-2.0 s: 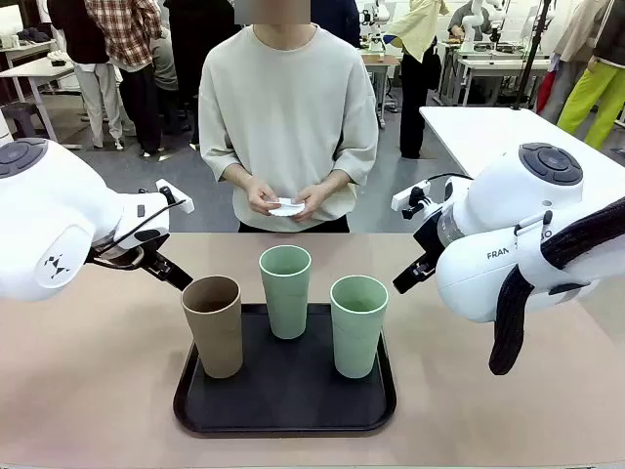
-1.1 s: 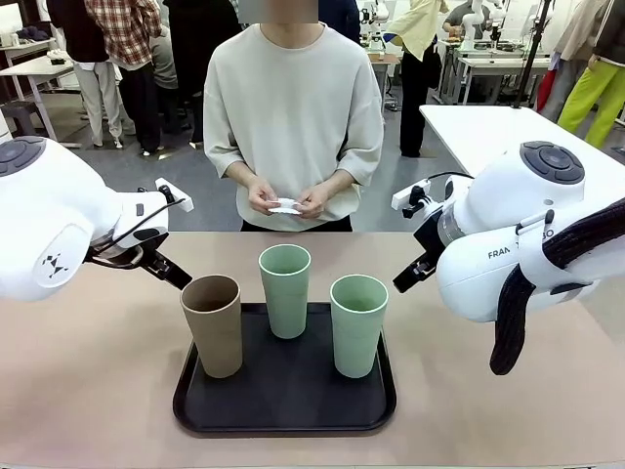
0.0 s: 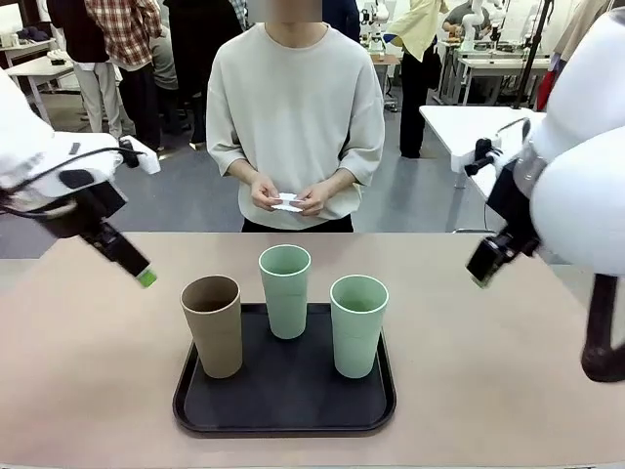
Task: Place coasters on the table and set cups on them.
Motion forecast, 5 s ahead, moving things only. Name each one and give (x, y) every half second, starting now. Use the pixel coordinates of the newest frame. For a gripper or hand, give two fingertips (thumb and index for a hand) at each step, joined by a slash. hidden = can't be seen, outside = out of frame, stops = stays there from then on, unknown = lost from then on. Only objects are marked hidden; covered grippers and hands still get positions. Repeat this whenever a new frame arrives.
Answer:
white scalloped coaster: (288, 199) (289, 198) (290, 189) (290, 191) (288, 190) (290, 190) (313, 202) (419, 251) (462, 273) stops
white scalloped coaster: (288, 202) (289, 202) (290, 191) (290, 193) (288, 192) (289, 193) (290, 193) (291, 193) (290, 192) (288, 188) (271, 188)
white scalloped coaster: (288, 204) (289, 204) (290, 193) (290, 195) (288, 193) (289, 194) (290, 195) (291, 195) (290, 194) (288, 189) (271, 189)
hand on the left: (278, 196)/(281, 202) (280, 195)/(283, 201) (278, 189)/(281, 195) (277, 190)/(283, 200) (274, 190)/(282, 199) (277, 190)/(284, 200) (277, 191)/(285, 200) (277, 191)/(284, 200) (276, 190)/(283, 199) (274, 187)/(281, 193) (259, 187)/(265, 193)
hand on the right: (296, 197)/(291, 203) (297, 197)/(293, 203) (303, 189)/(295, 194) (297, 196)/(303, 201) (297, 193)/(303, 199) (298, 194)/(303, 200) (320, 207)/(326, 211) (426, 250)/(438, 246) (461, 261)/(483, 249) (306, 186)/(300, 196) (284, 186)/(278, 193)
robot's left gripper: (135, 298)/(108, 273) (113, 315)/(87, 288) (69, 235)/(71, 246) outside outside stops
robot's right gripper: (541, 266)/(494, 294) (554, 282)/(504, 310) (578, 268)/(546, 256) outside outside stops

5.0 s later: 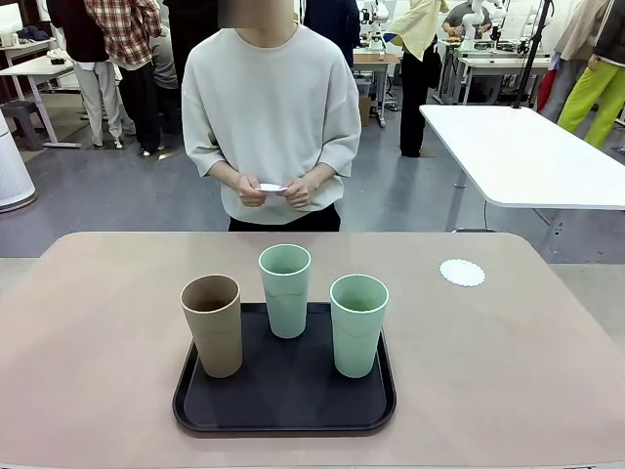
white scalloped coaster: (271, 188) (268, 188) (280, 188) (285, 186) (290, 185) (295, 184) stops
white scalloped coaster: (271, 189) (268, 189) (280, 189) (285, 187) (290, 186) (295, 185) stops
hand on the left: (259, 187)/(265, 193) (255, 187)/(263, 194) (270, 186)/(275, 194) (274, 185)/(280, 193) (279, 184)/(284, 192) (283, 183)/(288, 191) (283, 182)/(288, 189) stops
hand on the right: (284, 186)/(278, 193) (281, 186)/(275, 193) (295, 185)/(288, 192) (299, 183)/(293, 191) (304, 182)/(297, 190) (309, 181)/(302, 189) (313, 179)/(303, 187) (311, 179)/(302, 185) (310, 179)/(301, 185) stops
robot's right gripper: outside (548, 265)/(540, 257) (455, 287)/(454, 293) (465, 273)/(472, 289) (466, 267)/(472, 285) (447, 273)/(460, 308) (417, 301)/(426, 339) (392, 304)/(399, 341) (394, 286)/(399, 320) (397, 287)/(405, 320) (389, 309)/(397, 342)

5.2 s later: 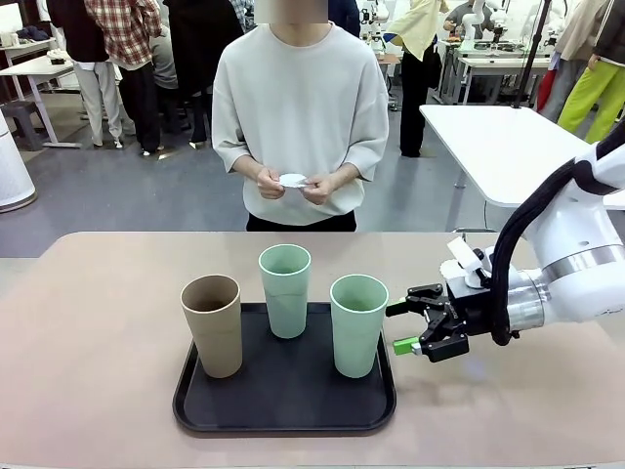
light green cup: (357, 325) (357, 325) (357, 325) (357, 325) (355, 325) (352, 323) (349, 320) (346, 318) (369, 252) (396, 221) (424, 200)
hand on the right: (305, 182)/(302, 190) (304, 181)/(296, 191) (304, 180)/(293, 191) stops
robot's right gripper: (386, 314)/(394, 348) (379, 315)/(385, 350) (373, 317)/(379, 350) (370, 314)/(375, 348) (356, 319)/(363, 353) (343, 326)/(348, 352) (339, 328)/(342, 349) (341, 317)/(347, 346) (362, 250)/(371, 276) (367, 248)/(376, 270) (394, 228)/(399, 247)

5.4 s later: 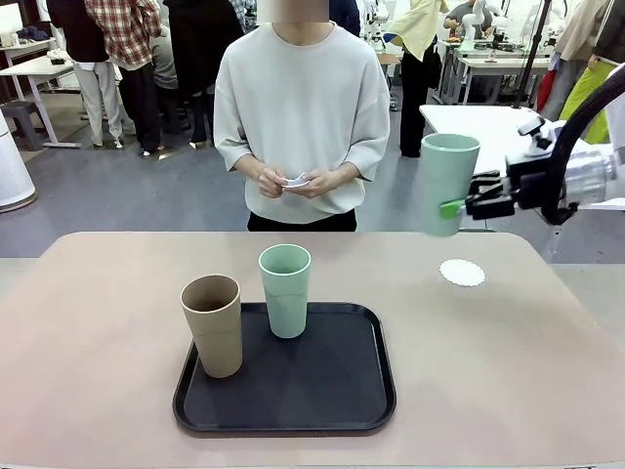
light green cup: (446, 183) (467, 147) (467, 147) (495, 184) (478, 218) (475, 230) (470, 235) (468, 235) (471, 236) stops
robot's right gripper: (453, 181)/(452, 195) (461, 157)/(459, 170) (465, 163)/(465, 176) (485, 199)/(489, 214) (472, 227)/(473, 244) (470, 238)/(470, 253) (465, 241)/(464, 256) (464, 242)/(463, 256) (466, 243)/(466, 257) (467, 244)/(467, 259) (469, 250)/(469, 267)

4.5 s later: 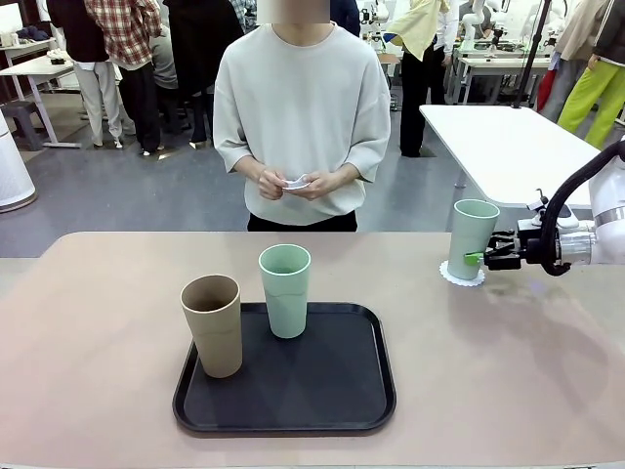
robot's right gripper: (467, 244)/(467, 259) (469, 250)/(469, 267) (478, 254)/(478, 272) (503, 252)/(506, 275) (518, 224)/(523, 258) (551, 166)/(525, 199) outside/(600, 207) (618, 178)/(590, 216) (623, 176)/(594, 215) (568, 254)/(526, 261) (566, 258)/(525, 265)

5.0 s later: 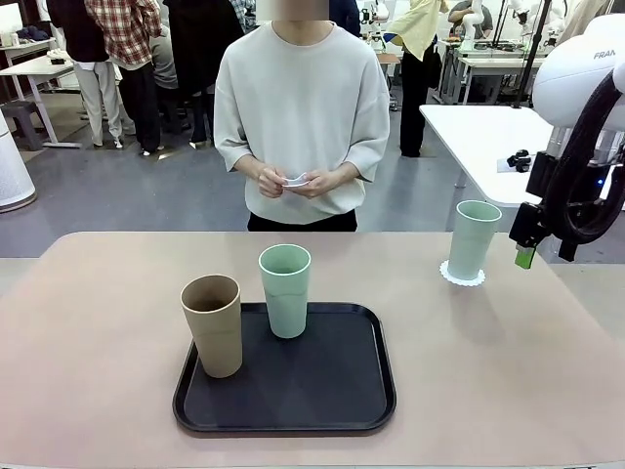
white scalloped coaster: (296, 179) (295, 180) (294, 180) (294, 182) (295, 190) (265, 212) (130, 264) (108, 271) stops
white scalloped coaster: (296, 183) (295, 184) (294, 184) (294, 186) (295, 192) (300, 204) (302, 205) (303, 204) (293, 202) (279, 199) (276, 197)
hand on the left: (287, 182)/(284, 187) (286, 183)/(283, 188) (285, 184)/(282, 188) (285, 185)/(282, 190) (286, 189)/(282, 194) (258, 211)/(257, 206) (124, 258)/(115, 248) (129, 254)/(121, 248) (245, 200)/(240, 212) (270, 197)/(270, 205) (268, 195)/(269, 203)
hand on the right: (305, 177)/(290, 189) (304, 178)/(289, 190) (303, 179)/(288, 191) (304, 181)/(290, 192) (307, 188)/(294, 199) (311, 201)/(304, 210) (313, 202)/(311, 210) (313, 201)/(311, 209) (296, 201)/(293, 208) (279, 199)/(278, 206) (276, 197)/(273, 205)
robot's left gripper: outside outside outside outside outside outside outside outside outside outside (28, 269)/(31, 267)
robot's right gripper: (566, 258)/(525, 265) (566, 257)/(526, 263) (557, 258)/(519, 255) outside/(618, 202) (618, 286)/(622, 232) (616, 271)/(621, 217) stops

